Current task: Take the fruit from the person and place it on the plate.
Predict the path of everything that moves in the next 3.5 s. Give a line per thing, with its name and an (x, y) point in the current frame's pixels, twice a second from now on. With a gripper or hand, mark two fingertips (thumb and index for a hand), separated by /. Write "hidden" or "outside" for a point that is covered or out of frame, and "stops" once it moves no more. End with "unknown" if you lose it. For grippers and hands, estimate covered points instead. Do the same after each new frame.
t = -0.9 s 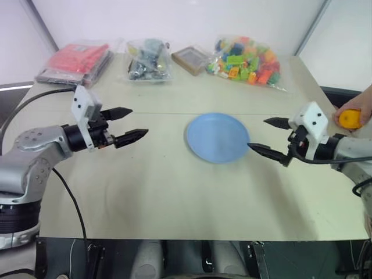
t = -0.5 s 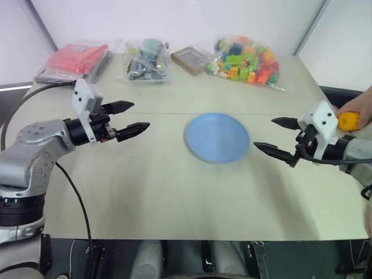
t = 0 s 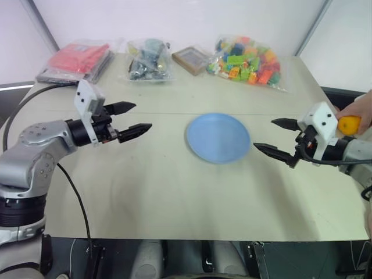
orange fruit: (349, 125) (296, 84) (242, 45) (226, 50) (227, 53) (226, 50) (227, 50) (222, 107)
left gripper: (137, 105)/(153, 124) (138, 105)/(154, 124) (139, 106)/(155, 125) (142, 103)/(158, 122) (144, 101)/(160, 121) (144, 99)/(161, 119) (143, 98)/(161, 119) (139, 113)/(155, 133)
right gripper: (270, 121)/(253, 144) (270, 122)/(253, 144) (270, 122)/(252, 145) (259, 87)/(235, 97) (250, 67)/(225, 68) (240, 57)/(216, 56) (235, 55)/(216, 55) (223, 103)/(213, 113)
human hand: (360, 133)/(335, 120) (306, 86)/(281, 82) (251, 42)/(225, 45) (236, 49)/(208, 52) (239, 53)/(209, 54) (238, 50)/(207, 52) (239, 49)/(208, 52) (301, 95)/(283, 85)

